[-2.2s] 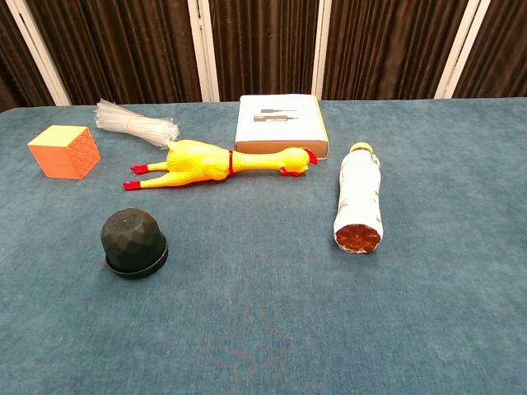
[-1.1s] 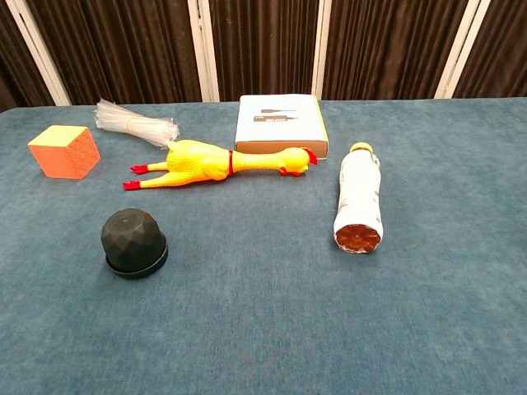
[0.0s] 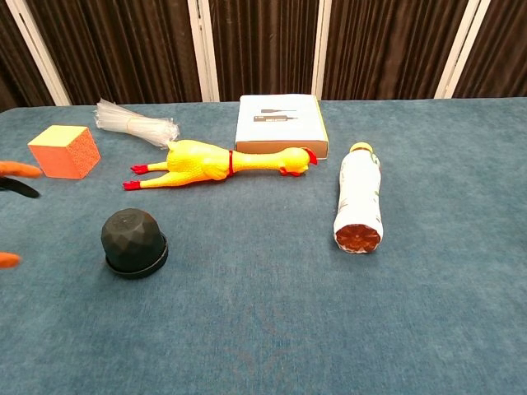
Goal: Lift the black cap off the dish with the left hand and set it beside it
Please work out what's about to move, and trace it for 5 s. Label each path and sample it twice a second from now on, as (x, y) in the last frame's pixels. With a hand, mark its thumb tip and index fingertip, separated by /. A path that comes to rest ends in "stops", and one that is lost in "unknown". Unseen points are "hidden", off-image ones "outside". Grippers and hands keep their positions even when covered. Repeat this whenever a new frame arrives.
black faceted cap: (133, 240) (133, 240) (133, 240) (133, 240) (133, 240) (130, 240) (130, 234) (104, 191) hidden hidden (93, 102)
black round dish with dice: (137, 253) (137, 253) (137, 253) (137, 253) (137, 253) (134, 253) (134, 248) (112, 204) hidden hidden (104, 120)
left robot hand: (19, 260)/(40, 173) (75, 275)/(90, 192) (111, 268)/(118, 188) (127, 284)/(135, 202) (132, 284)/(142, 201) (132, 280)/(139, 198) (134, 272)/(137, 193) (111, 231)/(116, 152) outside outside (103, 149)/(84, 59)

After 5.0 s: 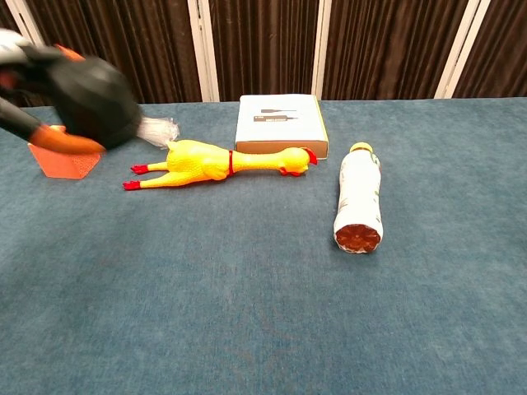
black faceted cap: (93, 102) hidden (106, 134) hidden (17, 77) (0, 161) hidden (0, 145) (0, 171) (24, 188) (60, 199)
black round dish with dice: (104, 120) hidden (116, 151) hidden (26, 98) (4, 179) hidden (0, 160) (0, 185) (30, 201) (70, 212)
left robot hand: (103, 149)/(84, 59) outside (110, 181)/(97, 95) outside (26, 70)/(8, 0) outside outside outside outside outside (70, 232)/(56, 174)

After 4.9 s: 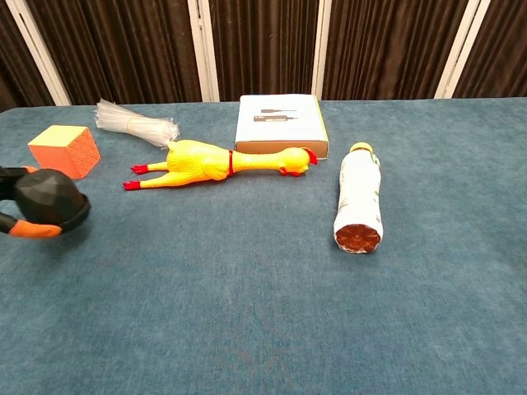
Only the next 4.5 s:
black faceted cap: (49, 197) (105, 206) (119, 215) (119, 215) (121, 207) (126, 178) (190, 202) (198, 219) stops
black round dish with dice: (59, 211) (111, 218) (125, 227) stops
left robot hand: (59, 230)/(44, 173) (112, 239)/(104, 179) (121, 248)/(131, 183) (118, 230)/(124, 169) (119, 221)/(123, 167) (125, 191)/(127, 140) (190, 214)/(190, 165) (199, 229)/(202, 165) (190, 178)/(194, 102) outside

